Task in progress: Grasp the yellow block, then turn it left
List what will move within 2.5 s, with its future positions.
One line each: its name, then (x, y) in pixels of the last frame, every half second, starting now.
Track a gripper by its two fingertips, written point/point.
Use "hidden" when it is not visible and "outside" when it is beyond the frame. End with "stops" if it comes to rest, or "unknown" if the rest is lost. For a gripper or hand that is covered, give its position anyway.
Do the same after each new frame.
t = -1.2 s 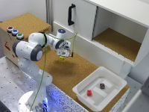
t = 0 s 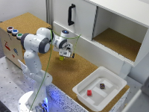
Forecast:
yellow block: (62, 58) (61, 58) (62, 55) (63, 54) (64, 56) (64, 58)
gripper: (66, 56)/(61, 54) (64, 55)/(61, 55) (64, 52)/(61, 51) (65, 51)/(62, 51) (65, 53)/(63, 54) (65, 54)/(63, 55)

